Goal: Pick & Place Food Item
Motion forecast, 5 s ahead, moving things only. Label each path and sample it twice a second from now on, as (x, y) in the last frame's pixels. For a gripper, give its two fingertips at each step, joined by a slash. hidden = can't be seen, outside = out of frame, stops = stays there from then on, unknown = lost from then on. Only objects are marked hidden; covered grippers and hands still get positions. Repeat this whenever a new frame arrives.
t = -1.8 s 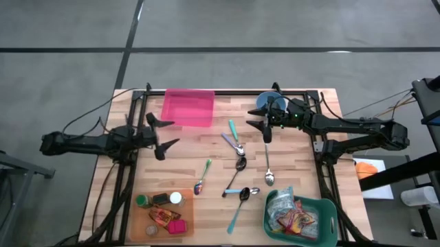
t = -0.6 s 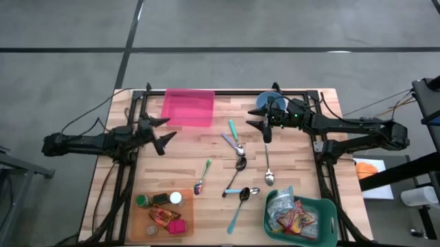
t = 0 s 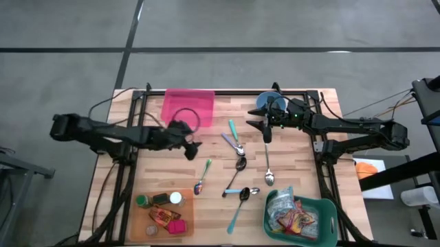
green-handled metal spoon: (202, 178) (202, 178) (202, 178) (202, 178) (202, 178) (202, 176) (202, 175) (199, 163) (195, 134) (189, 108) (184, 102)
robot's left gripper: (193, 132)/(202, 143) (195, 155)/(205, 165) (199, 164)/(211, 173) (198, 170)/(209, 180) (199, 171)/(206, 177) (204, 174)/(204, 174) (204, 173)/(204, 173) (203, 163)/(203, 164) (199, 130)/(199, 130) (189, 100)/(189, 100) (186, 95)/(186, 95)

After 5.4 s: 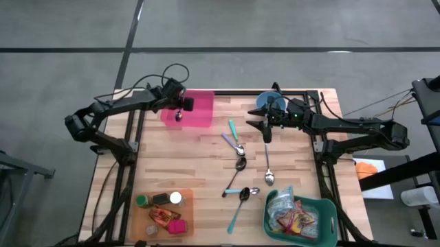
green-handled metal spoon: (181, 105) (180, 111) (184, 115) stops
robot's left gripper: (182, 102)/(182, 102) (179, 108)/(179, 108) (177, 108)/(182, 109) (184, 103)/(190, 105) (207, 115)/(210, 121) (219, 145)/(221, 153) (226, 158)/(229, 165) (234, 162)/(237, 169) (239, 160)/(241, 166) stops

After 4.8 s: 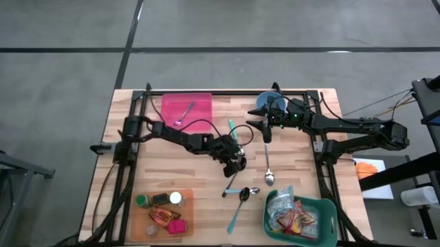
black spoon: (235, 175) (235, 175) (235, 177) (234, 178) (232, 176) (229, 173) (225, 165) (213, 147) (199, 125) (187, 109) (180, 107)
robot's left gripper: (238, 158)/(241, 168) (239, 158)/(242, 168) (240, 163)/(241, 166) (240, 165)/(240, 165) (241, 163)/(241, 163) (239, 160)/(239, 160) (232, 154)/(232, 154) (219, 131)/(219, 131) (203, 111)/(203, 111) (194, 96)/(194, 96) (188, 93)/(188, 93)

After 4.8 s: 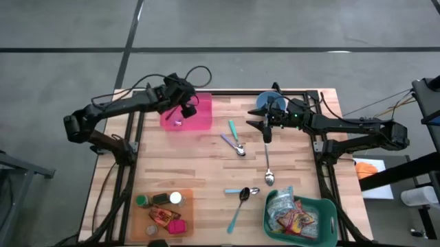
black spoon: (181, 104) (178, 111) (183, 113) stops
robot's left gripper: (189, 91)/(189, 91) (185, 101)/(185, 101) (184, 101)/(186, 105) (189, 101)/(192, 107) (201, 122)/(203, 127) (208, 146)/(211, 152) (211, 163)/(217, 173) (230, 187)/(236, 197) (239, 204)/(245, 214) stops

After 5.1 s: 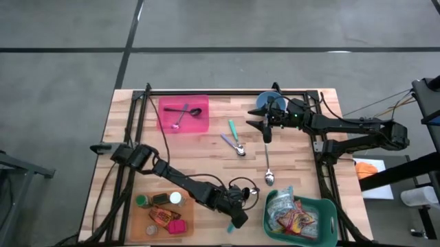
teal-handled black spoon: (239, 209) (239, 209) (240, 210) (241, 211) (241, 213) (241, 212) (239, 207) (233, 193) (221, 168) (212, 154) (207, 149)
robot's left gripper: (237, 205)/(244, 214) (240, 206)/(246, 215) (241, 208)/(246, 218) (241, 210)/(244, 214) (242, 213)/(242, 213) (241, 212)/(241, 212) (242, 206)/(242, 206) (235, 191)/(235, 191) (222, 164)/(222, 164) (215, 143)/(215, 143) (213, 145)/(213, 145)

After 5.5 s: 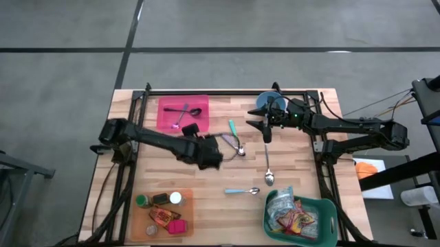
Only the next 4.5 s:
teal-handled black spoon: (202, 145) (190, 130) (178, 115) (179, 118) (180, 121) stops
robot's left gripper: (202, 139)/(202, 139) (191, 118)/(191, 118) (183, 112)/(183, 112) (185, 116)/(185, 117) (185, 117)/(187, 121) (191, 112)/(193, 116) (187, 109)/(189, 115) (177, 114)/(180, 125) (175, 123)/(176, 134) (175, 124)/(177, 135)

